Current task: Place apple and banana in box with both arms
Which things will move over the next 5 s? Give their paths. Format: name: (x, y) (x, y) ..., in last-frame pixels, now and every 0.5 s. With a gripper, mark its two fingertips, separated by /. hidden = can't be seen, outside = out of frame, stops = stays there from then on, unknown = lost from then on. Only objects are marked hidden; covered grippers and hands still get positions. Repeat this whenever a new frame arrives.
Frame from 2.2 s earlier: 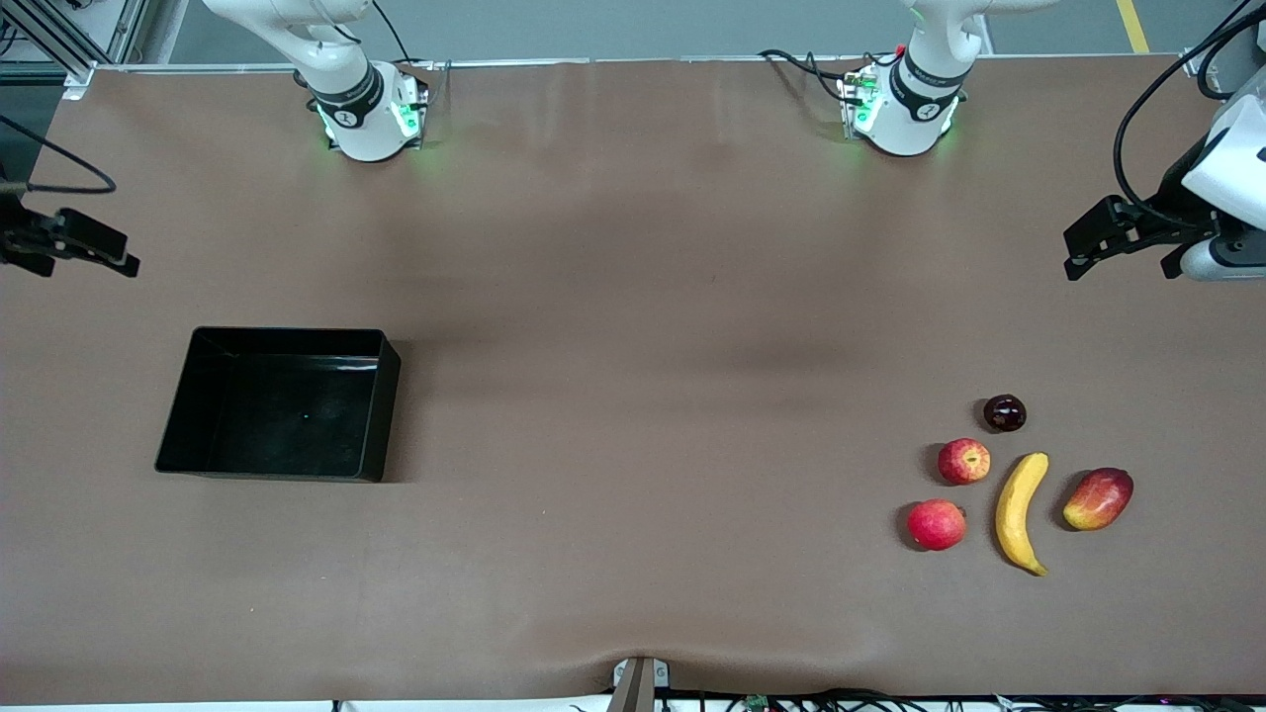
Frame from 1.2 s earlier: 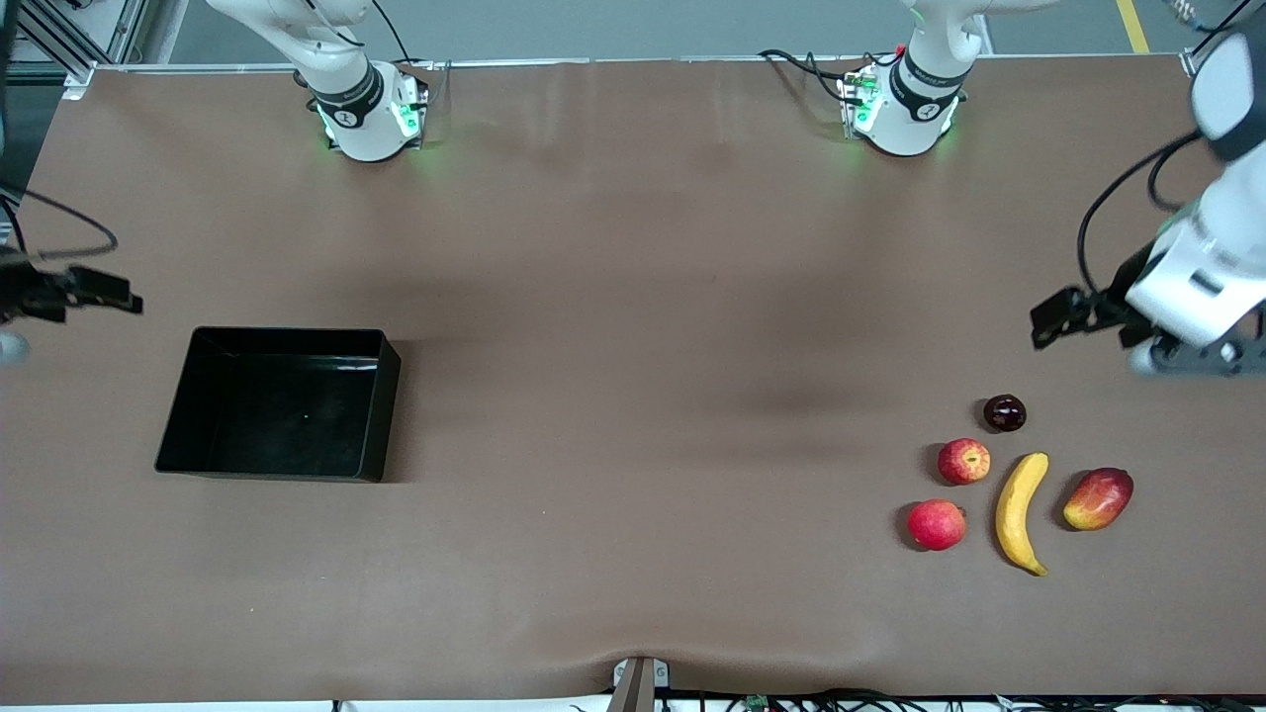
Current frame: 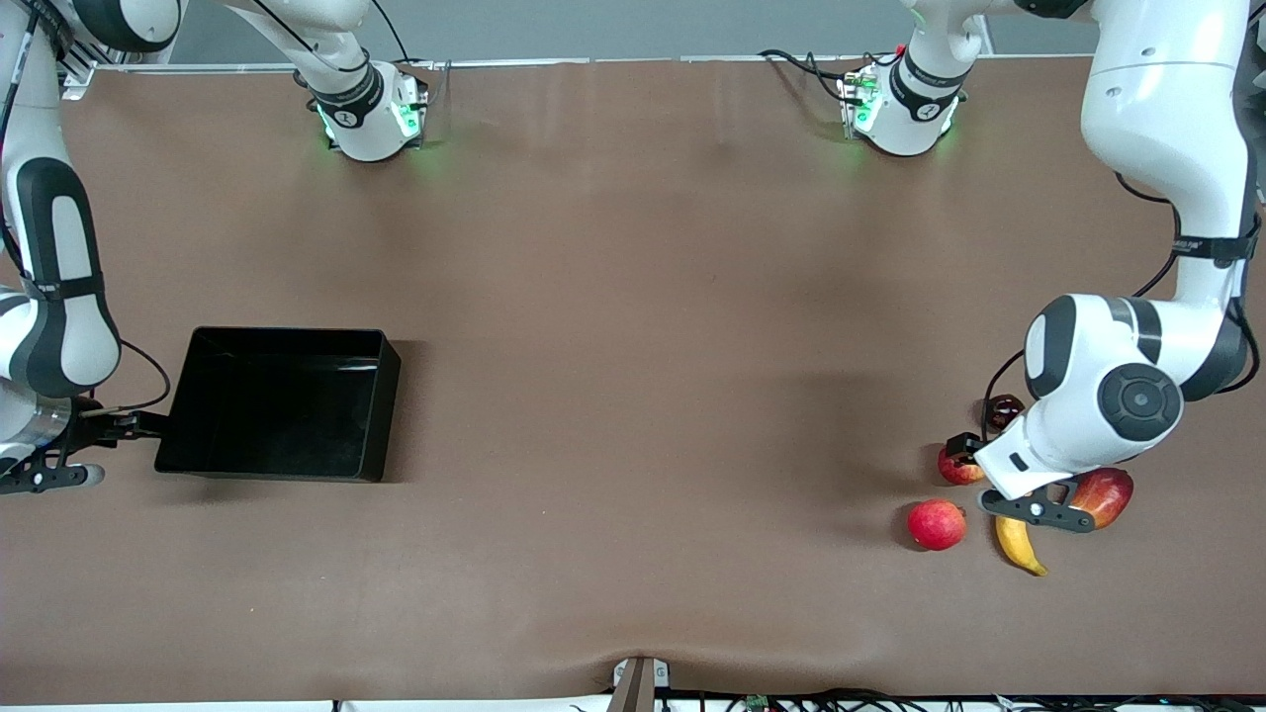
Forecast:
black box: (279, 403) (275, 403) (279, 387) (315, 360) (464, 358) (594, 377) (675, 381) stops
red-yellow apple: (963, 461) (963, 461) (963, 461) (963, 461) (963, 461) (969, 464) (988, 461) (932, 440) (862, 416) (810, 399) (759, 383)
robot's left gripper: (958, 462)/(1021, 477) (964, 460)/(1024, 479) (947, 454)/(1003, 469) (937, 455)/(993, 463) (942, 456)/(997, 464) (950, 460)/(988, 466) (974, 459)/(1017, 466) (916, 435)/(960, 437) (844, 413)/(887, 410) (784, 392)/(826, 392) (727, 382)/(767, 384)
robot's right gripper: (114, 442)/(170, 435) (171, 423)/(194, 421) (193, 416)/(195, 416) (227, 409)/(229, 408) (367, 389)/(369, 389) (494, 388)/(496, 388) (575, 389)/(577, 389) (583, 389)/(609, 392) (465, 404)/(526, 414) (287, 391)/(356, 405) (125, 312)/(202, 328)

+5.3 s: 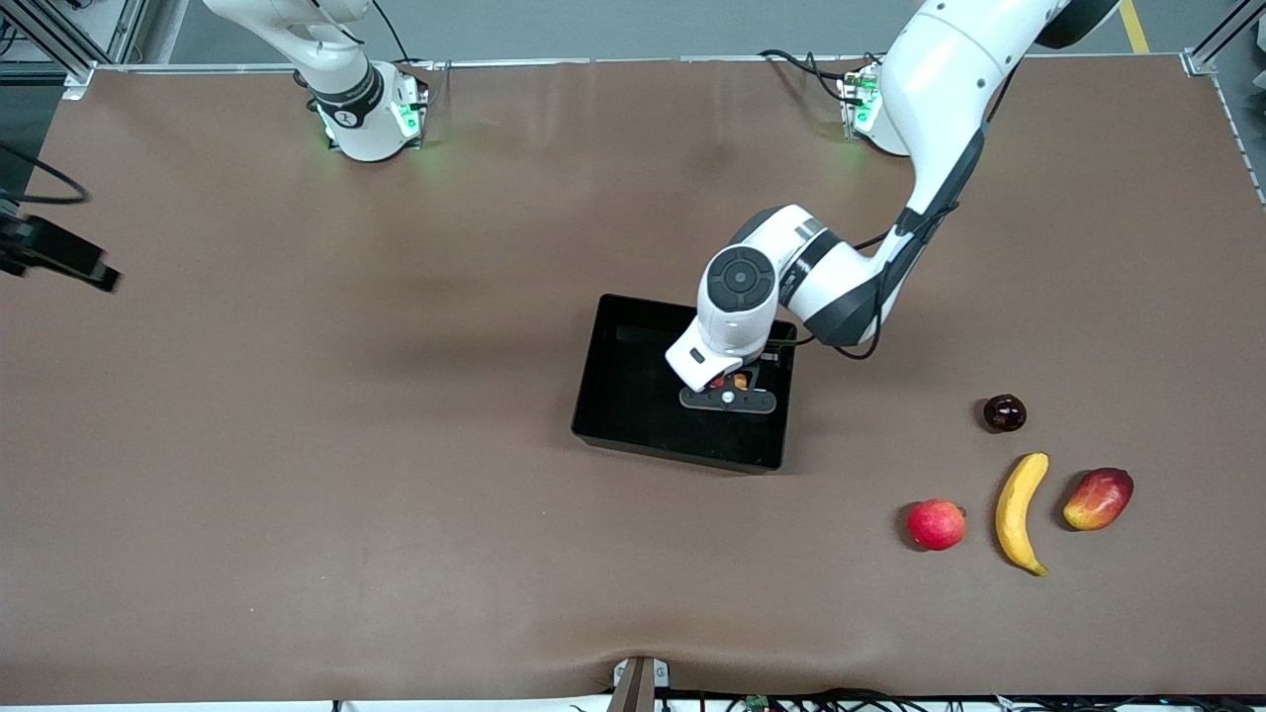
yellow banana: (1019, 514) (1019, 514) (1019, 514) (1019, 514) (1019, 514) (1019, 514) (1019, 514) (1019, 514) (1025, 516) (1015, 524) (947, 506)
robot's left gripper: (706, 372)/(743, 374) (713, 367)/(749, 370) (705, 369)/(758, 373) (788, 411)/(853, 417) (927, 462)/(993, 474) (972, 491)/(1037, 504) (979, 502)/(1040, 518) (988, 498)/(1047, 514) (997, 501)/(1030, 510) (1000, 508)/(1022, 516) (933, 482)/(956, 493)
robot's right gripper: (30, 268)/(112, 283) (46, 260)/(121, 269) (49, 257)/(128, 258) (45, 258)/(126, 255) (24, 255)/(108, 252) (18, 255)/(102, 254) (7, 256)/(90, 256) stops

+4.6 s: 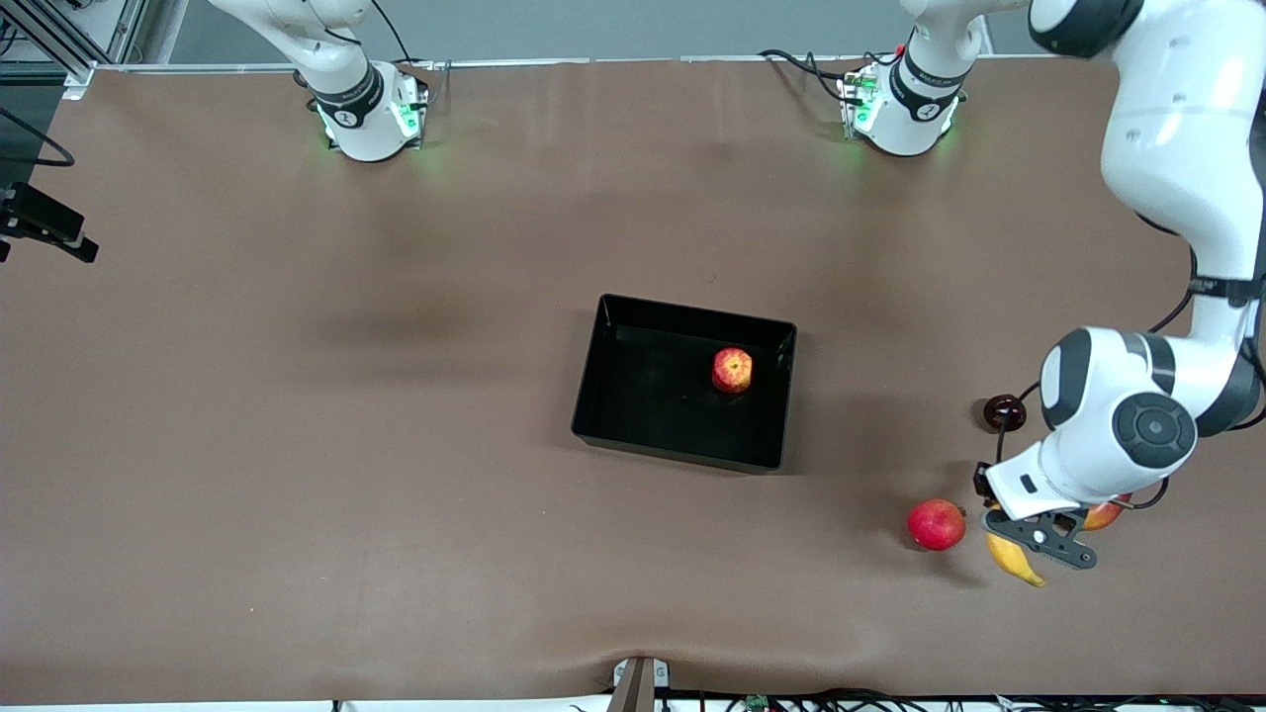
yellow banana: (1011, 526) (916, 495) (792, 442) (699, 398) (659, 383) (651, 381) (655, 384) stops
robot's left gripper: (989, 503)/(1011, 512) (902, 472)/(924, 482) (749, 411)/(771, 418) (671, 368)/(692, 374) (637, 367)/(656, 374) (632, 368)/(650, 375) (636, 370)/(653, 377) (630, 374)/(664, 385) (665, 401)/(725, 409) (804, 408)/(878, 405) (910, 399)/(992, 395)

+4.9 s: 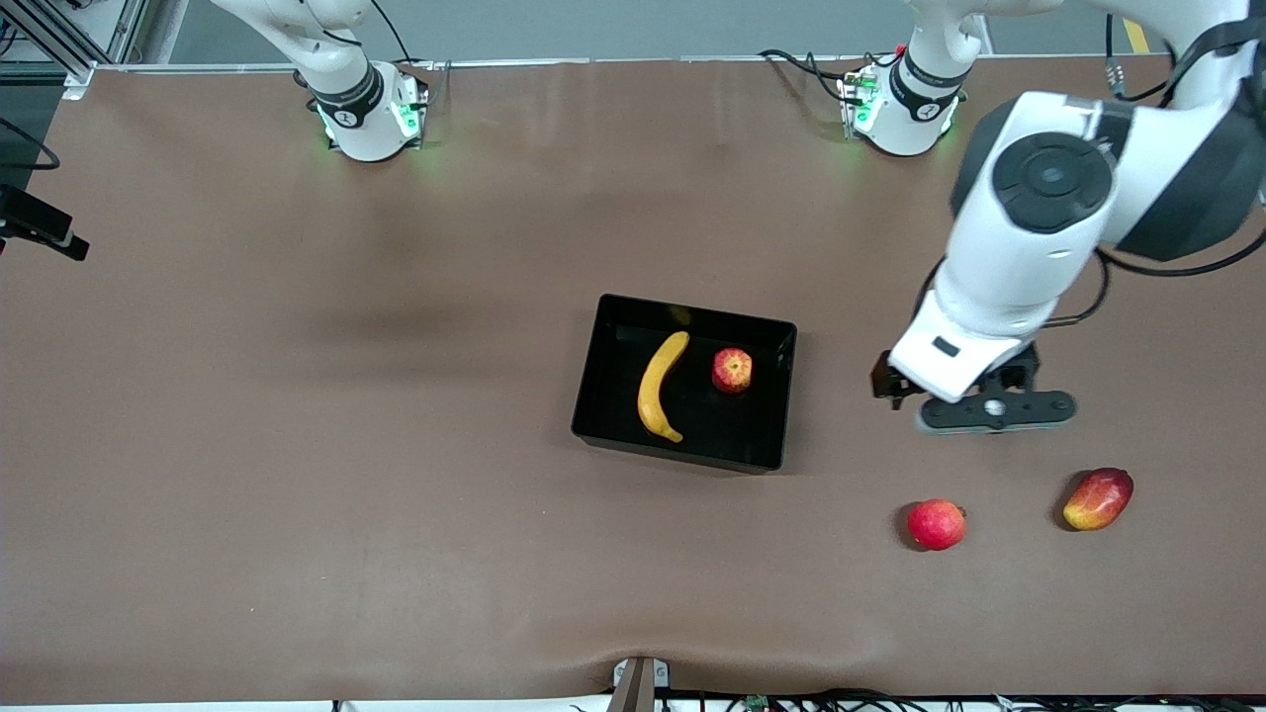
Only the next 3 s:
robot's left gripper: (898, 403)/(979, 398) (975, 379)/(1062, 376) (1027, 359)/(1115, 355) (1036, 357)/(1125, 354) (1032, 345)/(1121, 346) (1023, 288)/(1108, 290) (1043, 247)/(1129, 250)

